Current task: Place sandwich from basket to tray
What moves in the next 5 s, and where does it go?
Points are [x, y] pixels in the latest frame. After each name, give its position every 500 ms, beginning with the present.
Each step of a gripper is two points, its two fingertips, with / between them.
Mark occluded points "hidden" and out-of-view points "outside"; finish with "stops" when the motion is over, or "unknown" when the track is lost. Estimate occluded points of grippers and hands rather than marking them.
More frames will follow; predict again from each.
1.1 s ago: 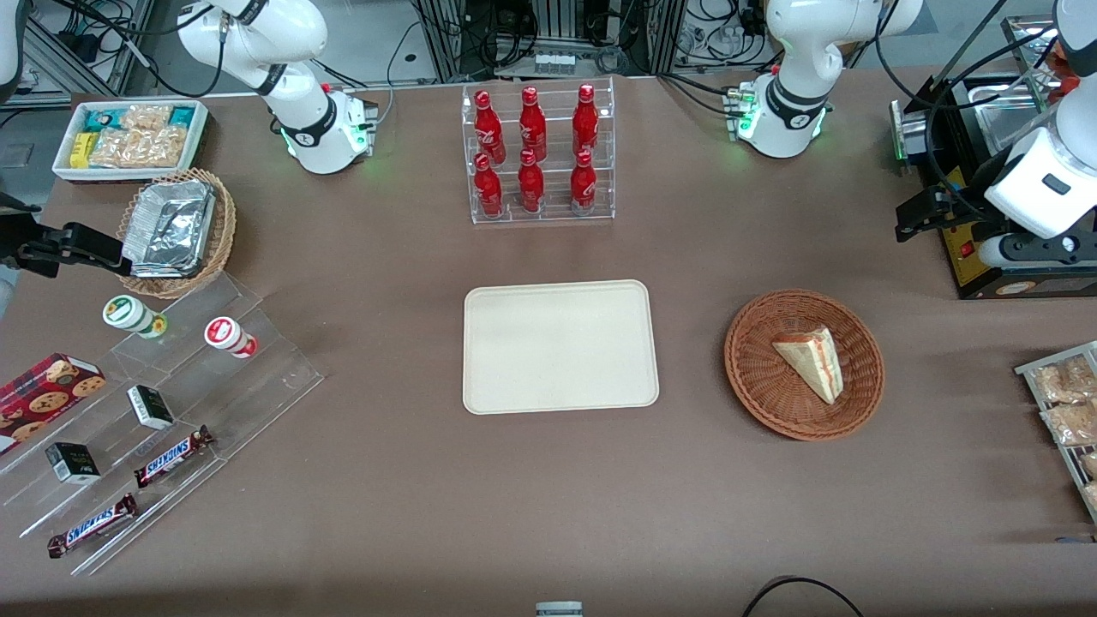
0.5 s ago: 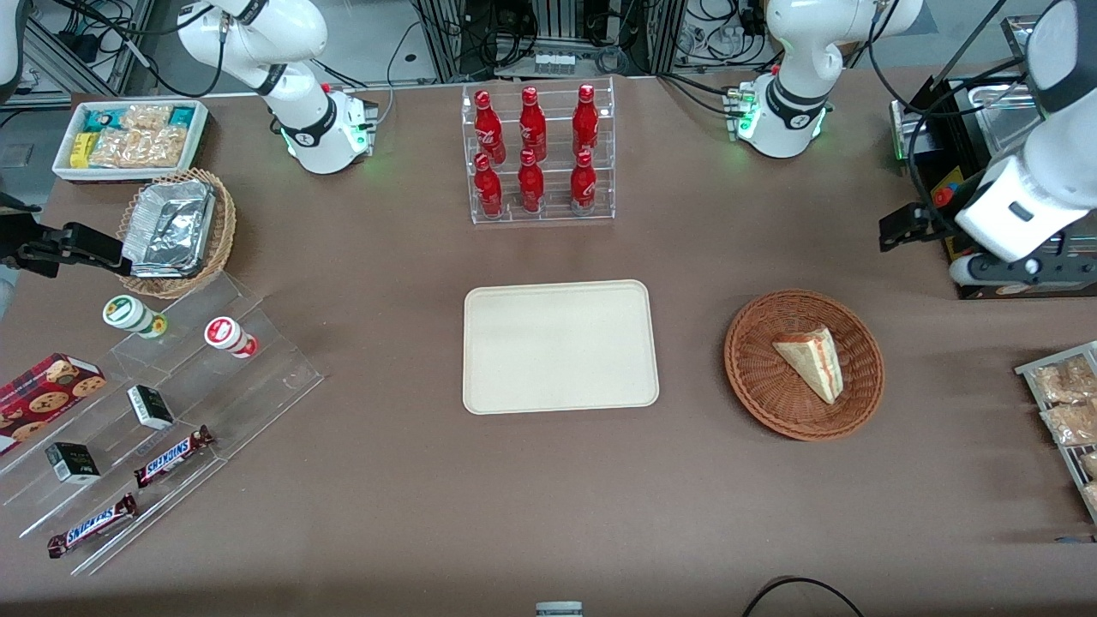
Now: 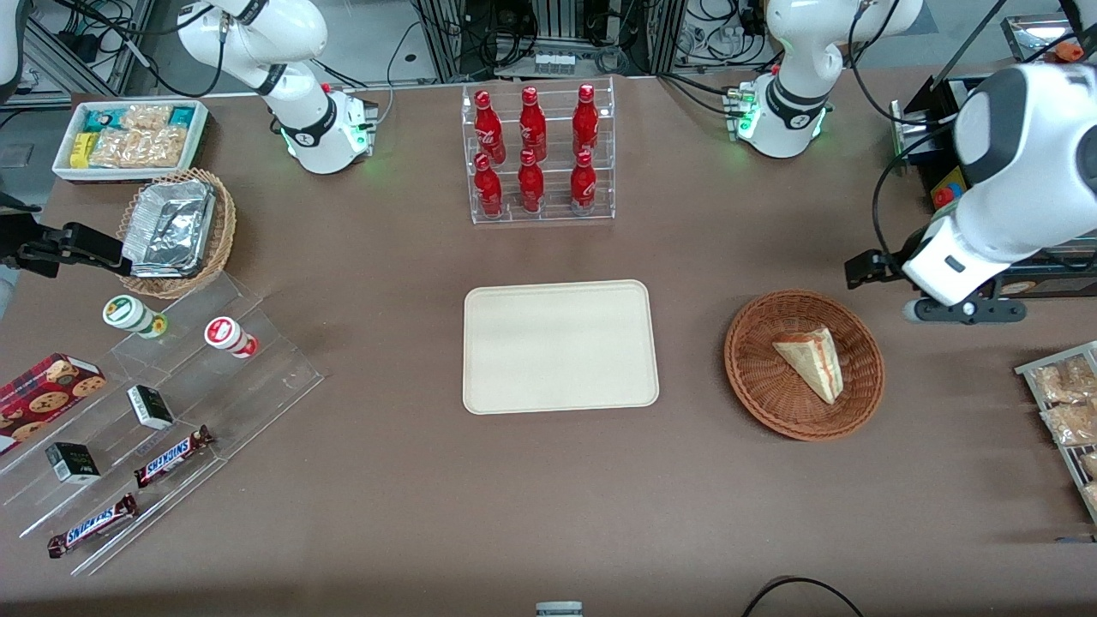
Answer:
triangular sandwich: [812, 362] [812, 362] [812, 362] [812, 362] [812, 362] [812, 362] [812, 362] [812, 359] [798, 357] [739, 364] [656, 372]
gripper: [851, 284]/[910, 284] [829, 309]/[882, 309] [821, 328]/[870, 318] [817, 349]/[853, 323] [813, 357]/[842, 326] [805, 363]/[834, 332] [800, 360]/[825, 334] [806, 350]/[816, 340] [800, 342]/[806, 338] [740, 351]/[748, 348] [642, 352]/[649, 348]

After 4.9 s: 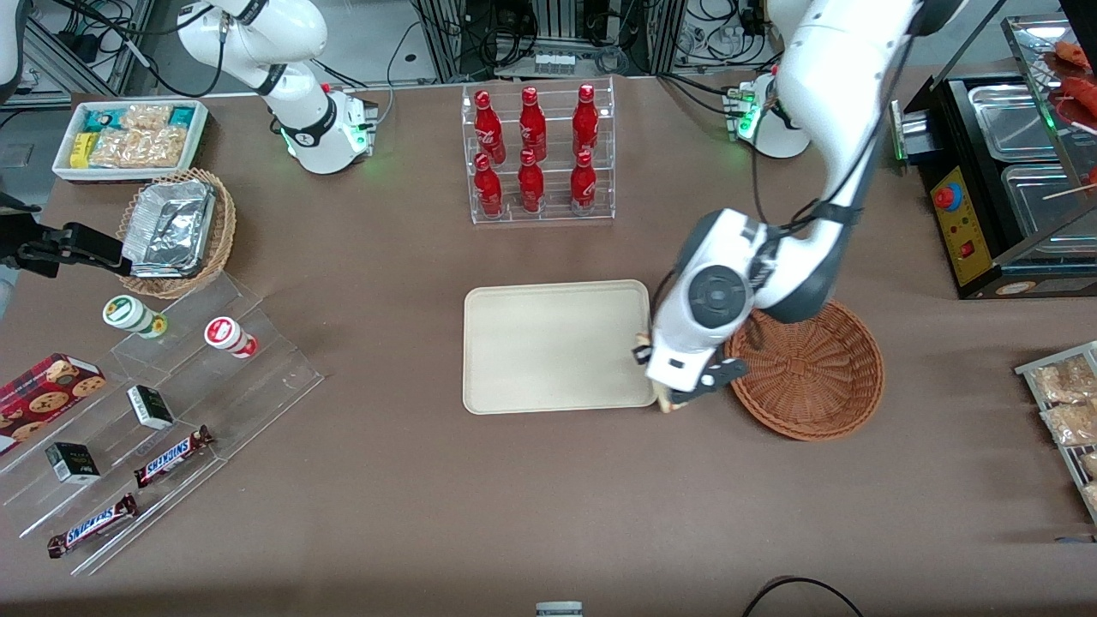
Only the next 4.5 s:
triangular sandwich: [665, 374] [628, 365] [591, 357] [560, 350] stops
gripper: [661, 354]/[669, 351] [603, 347]/[611, 344] [565, 338]/[572, 335] [555, 334]/[562, 331] [537, 344]/[571, 327] [556, 341]/[603, 319] [643, 335]/[698, 315] [744, 317]/[806, 309] [826, 279]/[892, 280] [907, 231]/[976, 239]

